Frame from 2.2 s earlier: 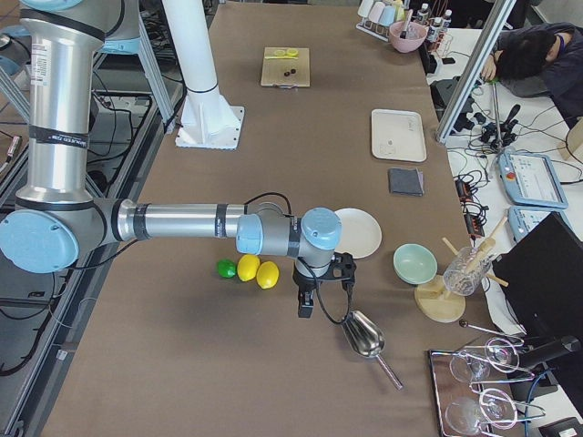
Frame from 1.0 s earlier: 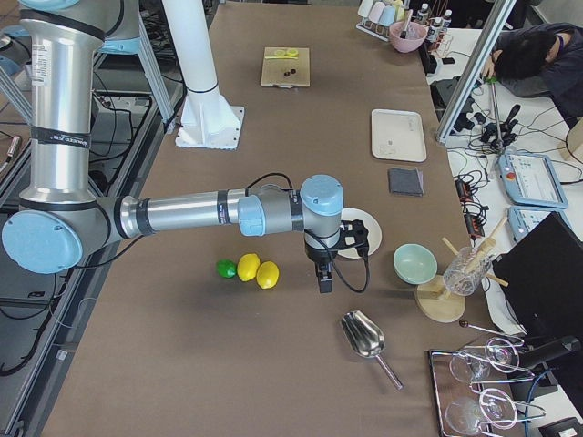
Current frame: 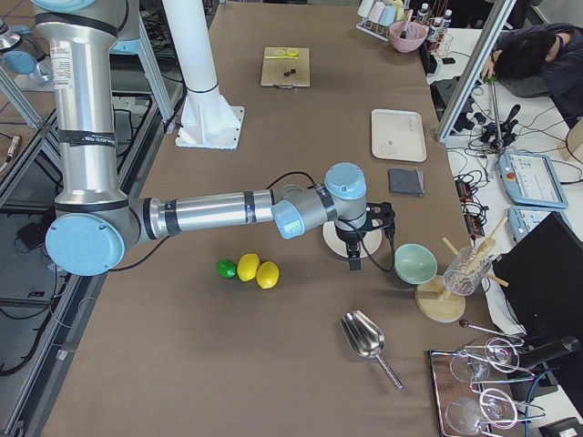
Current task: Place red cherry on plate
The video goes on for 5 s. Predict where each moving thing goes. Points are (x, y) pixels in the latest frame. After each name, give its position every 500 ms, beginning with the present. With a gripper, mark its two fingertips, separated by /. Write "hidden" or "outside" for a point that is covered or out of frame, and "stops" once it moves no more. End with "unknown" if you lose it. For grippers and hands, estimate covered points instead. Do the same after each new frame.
round white plate: (353, 233) (353, 233) (352, 233) (351, 227) (357, 187) (347, 155) (325, 128) (318, 121) stops
robot's left gripper: outside outside outside outside outside outside outside outside outside outside/(323, 1) (303, 36)/(302, 43)
robot's right gripper: (353, 239)/(356, 267) (353, 248)/(352, 272) (350, 250)/(348, 263) (347, 250)/(347, 251) (353, 217)/(353, 218) (341, 163)/(341, 164) (315, 136)/(314, 137) (308, 134)/(306, 138) (329, 124)/(322, 140) (357, 153)/(352, 174) (358, 211)/(359, 239)

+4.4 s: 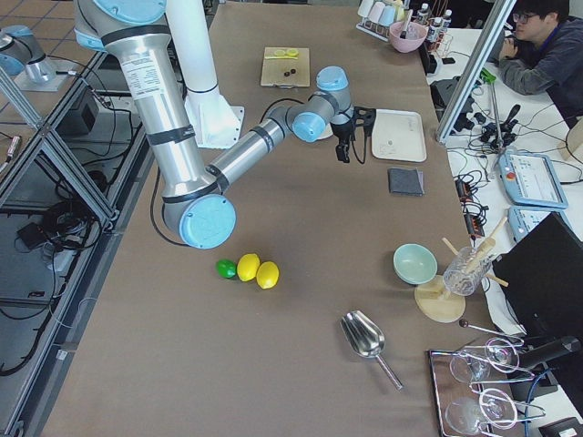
pair of dark red cherries: (290, 72) (290, 72) (290, 72) (290, 72) (290, 72) (290, 72) (291, 73) (300, 86) (309, 99) (313, 112) (313, 119)
robot's left gripper: outside (307, 31)/(307, 37) (293, 49)/(291, 57) (292, 62)/(291, 67) (292, 64)/(291, 69) (289, 66)/(288, 70) (288, 67)/(288, 67) (294, 68)/(294, 68) (305, 91)/(305, 91) (311, 106)/(311, 106) (311, 95)/(311, 102)
robot's right gripper: (352, 142)/(347, 162) (359, 200)/(360, 226) (350, 244)/(354, 274) (347, 252)/(352, 284) (347, 252)/(353, 284) (347, 252)/(353, 284) (347, 252)/(353, 284) (344, 255)/(349, 287) (337, 258)/(341, 291) (327, 268)/(329, 300) (319, 274)/(319, 307)

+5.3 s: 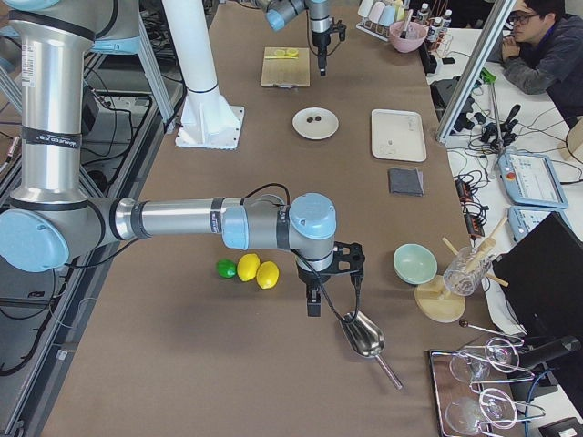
robot's left gripper: (325, 61)/(323, 72) (336, 11)/(330, 23) outside outside outside stops
robot's right gripper: (316, 278)/(315, 311) (313, 279)/(312, 312) (310, 281)/(308, 314) (309, 283)/(307, 316) stops

